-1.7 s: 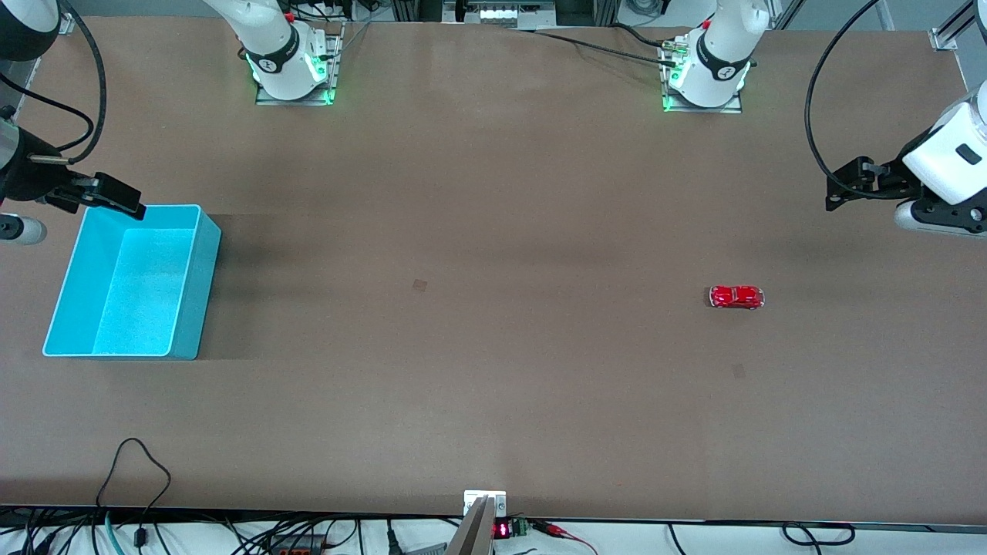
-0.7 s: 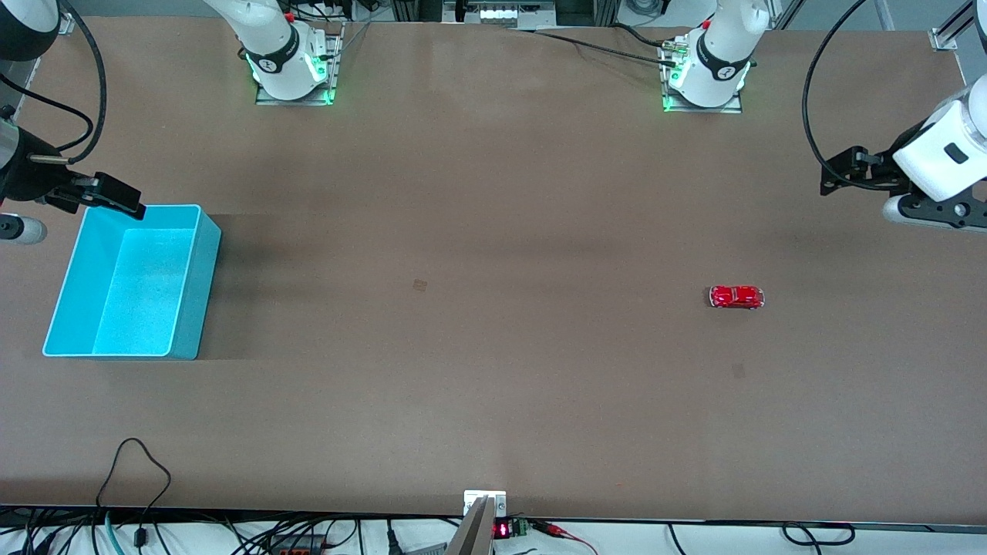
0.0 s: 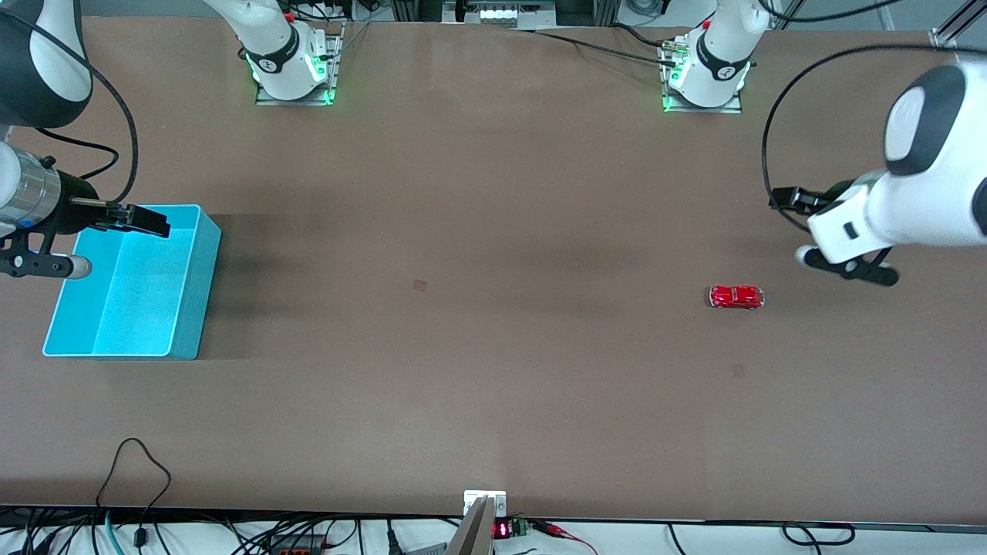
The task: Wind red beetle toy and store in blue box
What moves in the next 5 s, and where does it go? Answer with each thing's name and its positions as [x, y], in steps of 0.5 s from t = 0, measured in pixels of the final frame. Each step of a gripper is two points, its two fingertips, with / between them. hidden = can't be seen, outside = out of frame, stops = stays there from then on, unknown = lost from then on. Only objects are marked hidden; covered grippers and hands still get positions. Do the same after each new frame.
red beetle toy car: [736, 296] [736, 296] [736, 296] [736, 296] [734, 295] [734, 294] [763, 295] [797, 296] [778, 295] [660, 291] [464, 285]
robot's left gripper: [778, 201]/[830, 214] [769, 249]/[806, 281] [767, 277]/[785, 318] [749, 271]/[760, 310] [735, 275]/[741, 304] [733, 285]/[737, 301] [764, 286]/[767, 302] [808, 286]/[811, 302] [812, 276]/[819, 310] [820, 266]/[832, 307] [838, 233]/[865, 273]

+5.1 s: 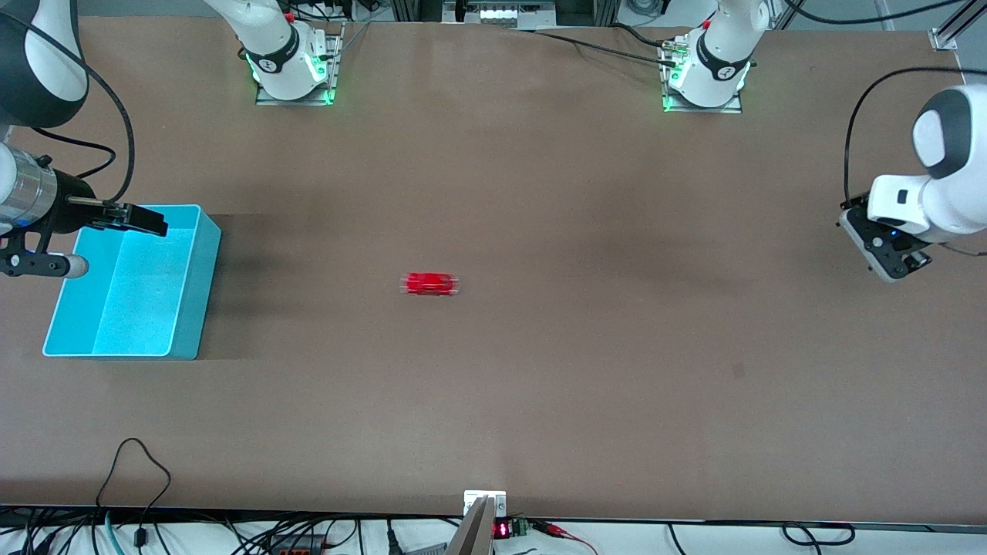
red beetle toy car: [430, 284] [261, 276] [254, 275] [248, 275] stops
robot's left gripper: [841, 225]/[871, 265] [871, 185]/[916, 226] [878, 203]/[939, 227] [863, 213]/[925, 221] [836, 192]/[901, 197] [831, 192]/[894, 197] [830, 191]/[893, 197] [829, 192]/[892, 197] [826, 191]/[889, 196] stops
robot's right gripper: [106, 224]/[162, 230] [106, 223]/[162, 229] [106, 223]/[162, 229] [108, 223]/[164, 223] [143, 227]/[196, 213] [166, 246]/[203, 211] [203, 258]/[222, 217] [224, 267]/[240, 228] [238, 284]/[250, 246] [238, 291]/[245, 253] [247, 293]/[253, 257]

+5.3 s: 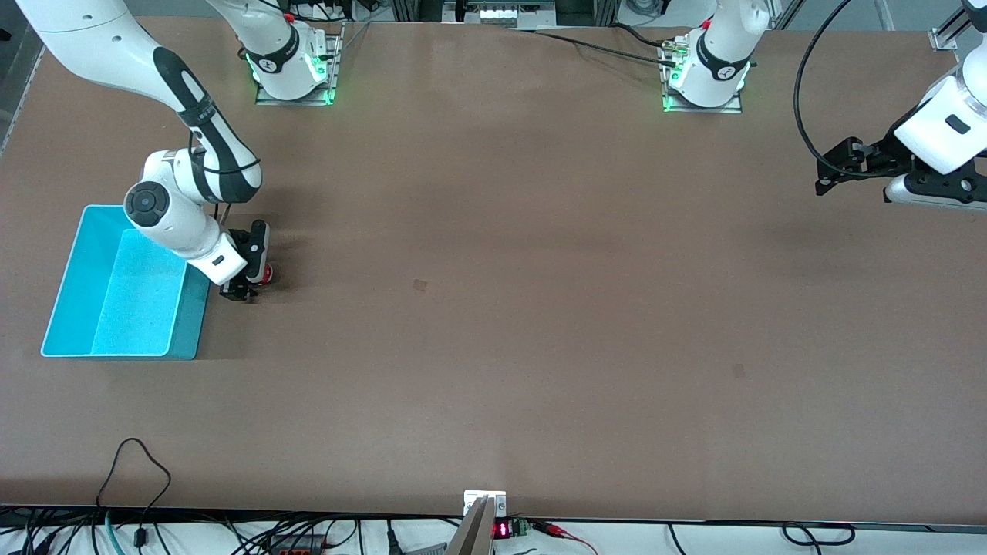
red beetle toy car: [245, 274] [245, 277] [237, 281] [178, 272] [136, 258] [132, 264] [144, 270] [153, 273] stops
robot's right gripper: [251, 293]/[256, 262] [253, 289]/[256, 270] [245, 299]/[253, 279] [179, 289]/[200, 272] [122, 269]/[147, 264] [124, 273]/[146, 273] [136, 280]/[157, 281] [138, 280]/[163, 281] [110, 284]/[152, 285] [66, 272]/[119, 269] [47, 218]/[107, 209]

